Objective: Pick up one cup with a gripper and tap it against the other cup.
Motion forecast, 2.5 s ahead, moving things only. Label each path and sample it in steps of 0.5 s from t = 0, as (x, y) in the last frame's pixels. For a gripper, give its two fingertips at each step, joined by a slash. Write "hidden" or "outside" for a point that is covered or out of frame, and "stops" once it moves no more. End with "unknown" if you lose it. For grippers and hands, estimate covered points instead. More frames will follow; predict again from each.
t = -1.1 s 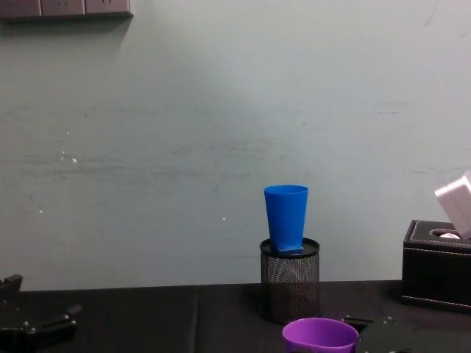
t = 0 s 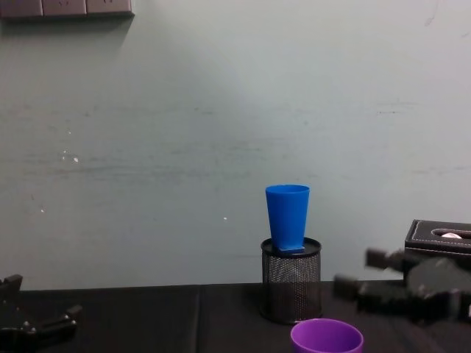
robot's right gripper: (335, 285)/(367, 256) (382, 285)/(428, 263) stops

